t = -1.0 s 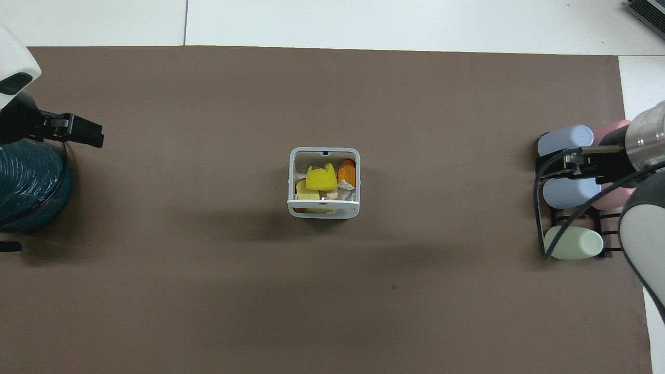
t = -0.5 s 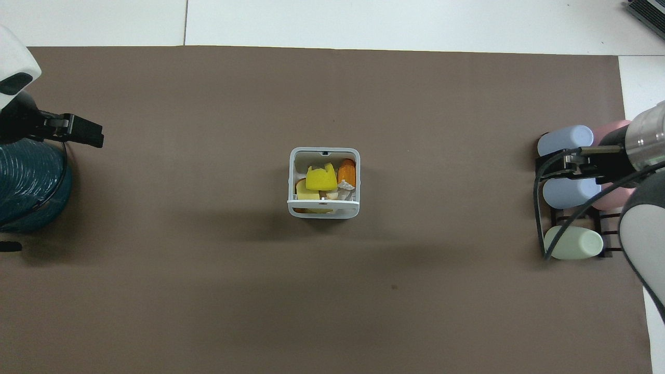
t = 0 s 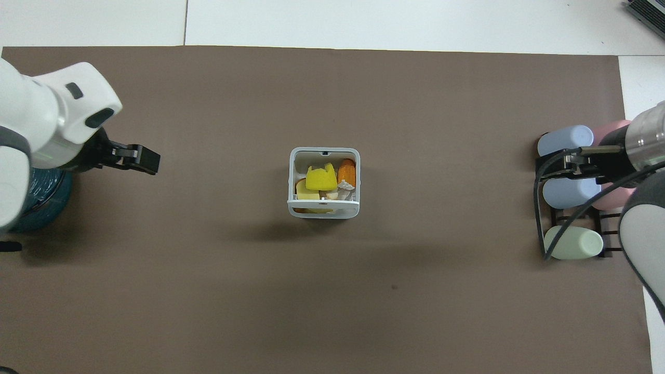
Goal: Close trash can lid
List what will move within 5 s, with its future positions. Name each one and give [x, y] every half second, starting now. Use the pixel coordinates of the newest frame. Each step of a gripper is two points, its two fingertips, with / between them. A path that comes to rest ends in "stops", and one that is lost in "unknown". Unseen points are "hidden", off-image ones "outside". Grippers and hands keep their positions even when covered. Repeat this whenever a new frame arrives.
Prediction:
white trash can lid: [324, 207] [324, 207] [324, 205] [324, 200] [324, 189] [324, 183] stops
left gripper: [158, 168]/[159, 161] [229, 209]/[230, 199] [332, 249]/[332, 241] [348, 218]/[348, 211] [343, 197]/[342, 190] [353, 178]/[352, 171] [354, 177]/[353, 169] [353, 176]/[352, 169] [319, 151]/[318, 143] [258, 151]/[258, 142] [140, 161]/[143, 152]

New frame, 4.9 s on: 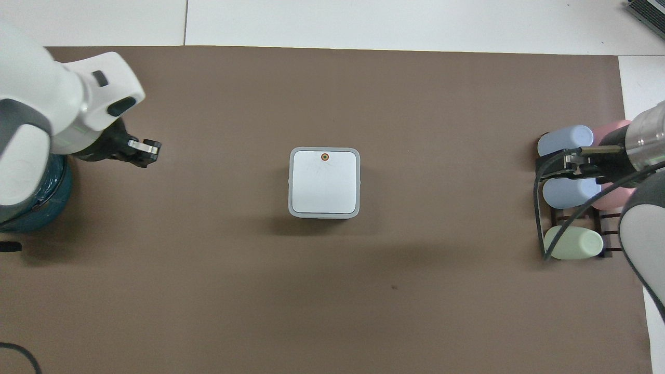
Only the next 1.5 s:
left gripper: [156, 158]/[159, 149] [90, 170]/[92, 162] [112, 148]/[114, 142] [120, 141]/[120, 135]

